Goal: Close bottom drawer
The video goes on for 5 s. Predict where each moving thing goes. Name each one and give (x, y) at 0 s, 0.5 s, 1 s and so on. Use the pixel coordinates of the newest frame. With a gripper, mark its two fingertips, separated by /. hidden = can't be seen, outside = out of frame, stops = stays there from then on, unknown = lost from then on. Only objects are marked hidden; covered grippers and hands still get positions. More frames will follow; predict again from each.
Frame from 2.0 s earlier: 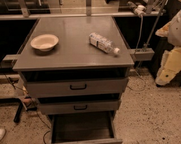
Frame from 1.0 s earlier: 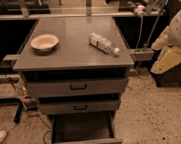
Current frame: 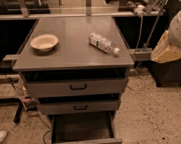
robot gripper with yellow fingers: (151, 57)/(152, 60) (145, 78)/(146, 81) (134, 106)/(135, 109) (132, 117)/(133, 120) (128, 126)/(129, 129) (117, 141)/(118, 143) outside outside outside outside outside

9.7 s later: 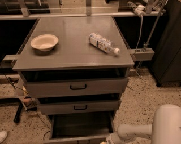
robot gripper with yellow fingers: outside outside outside (100, 140)/(99, 142) (100, 140)/(99, 142) (100, 140)/(99, 142) (104, 138)/(96, 143) (107, 135)/(92, 143) (104, 137)/(94, 143) (101, 139)/(98, 142) (99, 139)/(99, 141)

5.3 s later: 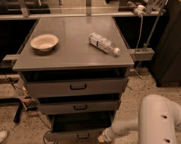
gray drawer with black handle: (82, 125) (82, 125) (82, 125) (82, 125) (82, 125) (82, 118) (82, 117) stops
robot gripper with yellow fingers: (99, 138)/(98, 139) (96, 135)/(96, 137) (96, 134)/(95, 136) (96, 134)/(94, 137) (99, 132)/(92, 140) (104, 128)/(90, 143) (104, 128)/(90, 142) (99, 131)/(93, 138) (95, 133)/(94, 134) (95, 128)/(95, 130) (95, 124)/(95, 126)

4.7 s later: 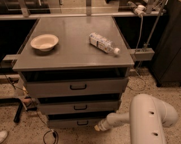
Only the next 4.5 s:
robot gripper with yellow fingers: (95, 126)/(95, 128) (95, 123)/(95, 125) (95, 121)/(95, 122) (95, 120)/(95, 122) (97, 119)/(97, 121) (101, 117)/(101, 119) (105, 115)/(105, 116) (110, 114)/(109, 117) (119, 118)/(112, 124) (127, 122)/(115, 131)

